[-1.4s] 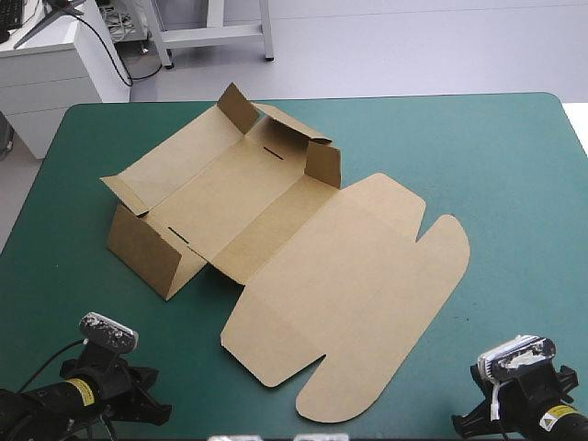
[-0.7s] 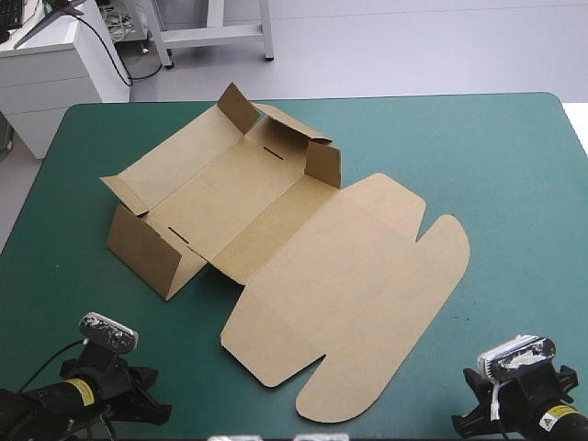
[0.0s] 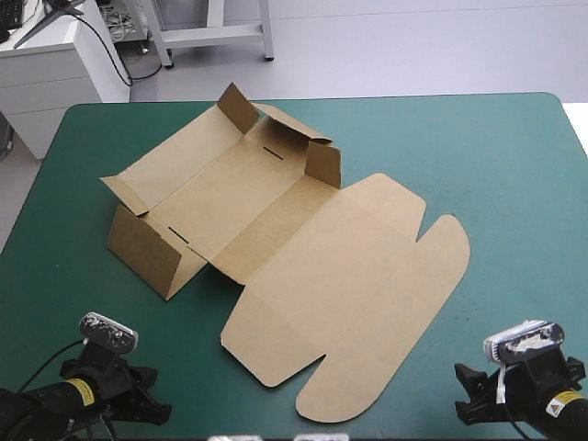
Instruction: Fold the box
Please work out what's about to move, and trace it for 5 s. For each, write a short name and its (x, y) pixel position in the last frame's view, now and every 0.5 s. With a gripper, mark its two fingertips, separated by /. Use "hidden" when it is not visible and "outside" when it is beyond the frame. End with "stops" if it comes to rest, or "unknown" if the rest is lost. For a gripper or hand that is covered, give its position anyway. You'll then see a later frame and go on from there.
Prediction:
brown cardboard box: (292, 250) (292, 250) (292, 250) (292, 250) (292, 250) (292, 250) (294, 248) (296, 243) (297, 234) (286, 239) (272, 261)
right gripper: (457, 407)/(457, 367) (414, 321)/(417, 289) (371, 234)/(378, 211) (331, 164)/(341, 147) (321, 164)/(331, 149) (315, 166)/(321, 159) (321, 161)/(325, 153) (322, 152)/(325, 145) (313, 136)/(316, 132) (294, 140)/(298, 136) (278, 161)/(281, 157)

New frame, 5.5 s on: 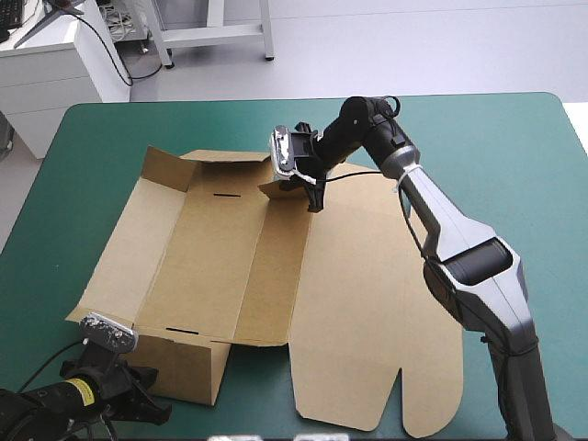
left gripper: (157, 372)/(171, 410) (157, 372)/(171, 410) (157, 372)/(171, 410) (155, 370)/(168, 409) (153, 367)/(165, 407) (141, 343)/(151, 391) (159, 308)/(175, 342) (186, 246)/(205, 263) (139, 182)/(150, 198) (24, 165)/(33, 187) (35, 183)/(1, 209)
right gripper: (280, 186)/(283, 183) (282, 200)/(285, 193) (310, 193)/(298, 181) (351, 222)/(348, 211) (392, 252)/(398, 241) (425, 318)/(437, 291) (440, 370)/(453, 328) (440, 385)/(453, 342) (436, 383)/(449, 343) stops

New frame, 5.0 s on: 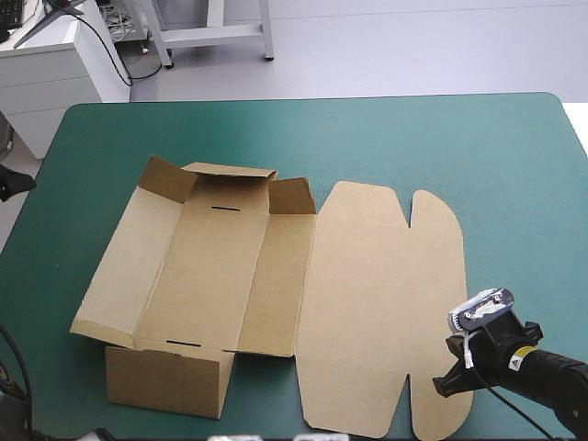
brown cardboard box: (277, 295) (277, 295) (280, 294) (298, 290) (303, 281) (312, 269) (341, 266) (369, 279) (354, 287) (339, 295) (326, 302)
left gripper: (34, 182)/(0, 208) (102, 248)/(62, 279) (151, 271)/(116, 288) (159, 283)/(153, 283) (165, 274)/(161, 274) (176, 251)/(171, 251) (217, 219)/(212, 220) (261, 222)/(256, 220) (263, 223)/(259, 220) (265, 225)/(262, 221) (267, 228)/(265, 223)
right gripper: (435, 381)/(447, 341) (434, 381)/(447, 341) (434, 381)/(447, 341) (434, 381)/(447, 341) (436, 377)/(448, 335) (447, 359)/(460, 309) (466, 344)/(484, 286) (481, 330)/(506, 271) (482, 329)/(506, 271) (482, 328)/(507, 272) (478, 313)/(502, 261)

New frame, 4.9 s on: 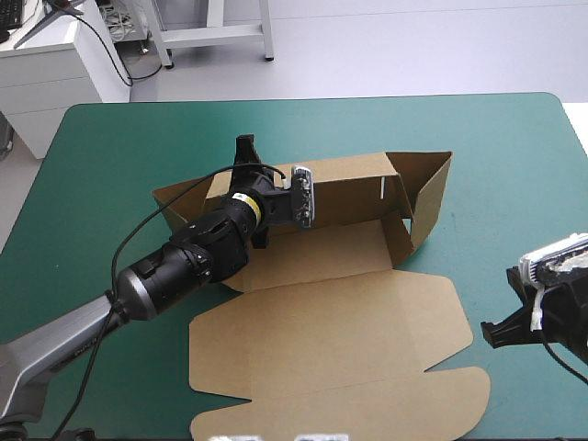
brown cardboard box: (327, 300) (321, 305) (314, 310) (311, 312) (311, 312) (310, 312) (306, 313) (302, 314) stops
left gripper: (267, 226)/(265, 221) (268, 234)/(265, 229) (268, 242)/(265, 238) stops
right gripper: (482, 327)/(508, 272) (464, 269)/(483, 227) (446, 211)/(457, 182) (431, 176)/(438, 158) (423, 178)/(429, 168) (416, 183)/(421, 179) (412, 205)/(418, 199) (409, 226)/(416, 218) (403, 258)/(410, 247) (390, 270)/(398, 261) (370, 269)/(378, 263)

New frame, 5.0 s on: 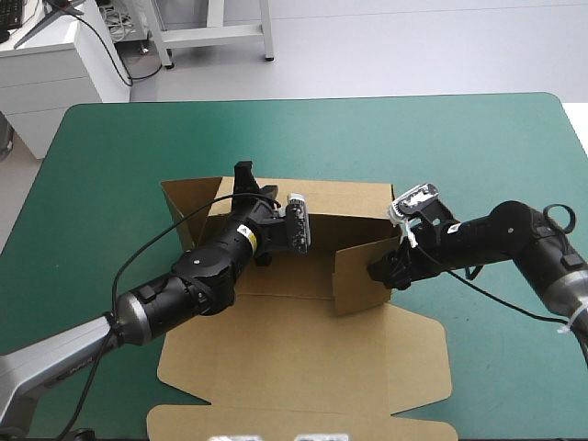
brown cardboard box: (300, 315) (303, 313) (306, 311) (309, 309) (363, 278) (363, 278) (360, 280) (357, 282) (354, 292) (351, 305) (348, 308)
left gripper: (269, 245)/(266, 241) (270, 255)/(268, 226) (270, 264)/(269, 211) (271, 273)/(271, 196) (314, 309)/(323, 218) (306, 305)/(307, 212) (238, 266)/(248, 227) (170, 228)/(188, 242) (144, 217)/(166, 252) (142, 221)/(164, 260) (143, 223)/(165, 263)
right gripper: (368, 269)/(377, 263) (369, 264)/(378, 257) (370, 259)/(379, 252) (371, 253)/(380, 246) (396, 219)/(403, 215) (396, 219)/(403, 215) (396, 220)/(403, 216) (396, 221)/(403, 217) (392, 224)/(399, 220) (385, 228)/(392, 225) (372, 219)/(380, 215)

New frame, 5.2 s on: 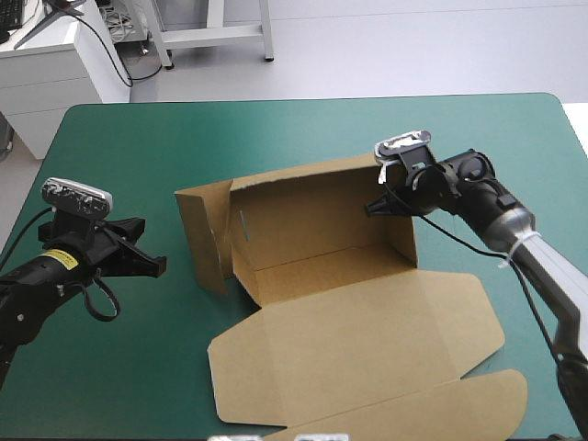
brown cardboard box: (347, 304) (329, 304) (326, 304) (326, 304) (324, 304) (332, 309) (378, 295) (410, 268) (413, 254) stops
left gripper: (144, 223)/(166, 263) (152, 230)/(170, 267) (145, 236)/(165, 272) (128, 244)/(154, 280) (124, 248)/(152, 282) (126, 256)/(153, 289) (125, 265)/(153, 295) (122, 264)/(152, 292) (145, 247)/(171, 264) (192, 236)/(196, 242) (219, 224)/(220, 230)
right gripper: (366, 209)/(373, 206) (348, 197)/(361, 199) (348, 189)/(362, 199) (350, 197)/(366, 208) (345, 205)/(372, 213) (354, 206)/(375, 212) (381, 190)/(393, 189) (431, 170)/(443, 169) (466, 161)/(477, 159) stops

